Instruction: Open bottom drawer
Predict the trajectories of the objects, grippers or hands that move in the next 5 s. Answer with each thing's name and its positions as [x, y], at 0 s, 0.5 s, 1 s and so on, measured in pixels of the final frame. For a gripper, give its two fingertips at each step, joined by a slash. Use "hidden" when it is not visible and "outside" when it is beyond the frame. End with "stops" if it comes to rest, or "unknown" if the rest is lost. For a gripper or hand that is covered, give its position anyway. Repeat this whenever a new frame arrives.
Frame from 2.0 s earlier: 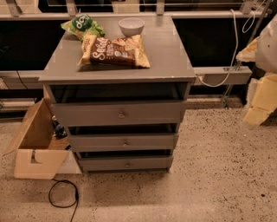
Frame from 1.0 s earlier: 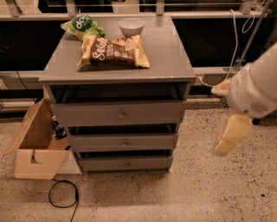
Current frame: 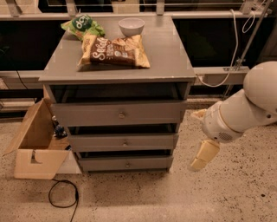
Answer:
robot gripper with yellow fingers: [191, 114]/[192, 169] [178, 130]/[179, 180] [164, 146]/[167, 192] [155, 157]/[158, 200] [156, 157]/[159, 198] [156, 159]/[159, 195] [154, 160]/[157, 193] [148, 156]/[150, 186] [146, 155]/[149, 185] [145, 152]/[147, 182] [145, 150]/[145, 177]

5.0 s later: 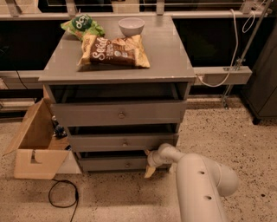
gray drawer with round knob: [126, 160] [126, 161] [126, 163] [126, 166] [126, 167] [126, 167] [126, 167] [126, 170] [126, 172] [125, 174] [125, 176]
robot gripper with yellow fingers: [145, 150]/[145, 177] [142, 154]/[143, 171] [142, 158]/[142, 168] [143, 160]/[144, 177] [143, 159]/[146, 184] [145, 159]/[147, 188] [146, 165]/[147, 190] [146, 170]/[146, 185] [146, 175]/[147, 186] [147, 179]/[147, 189] [147, 181]/[147, 192]

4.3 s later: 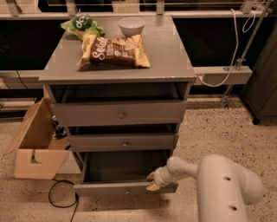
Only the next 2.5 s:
robot gripper with yellow fingers: [147, 178]/[147, 188] [147, 181]/[147, 191] [147, 183]/[146, 194] [147, 185]/[146, 197] stops

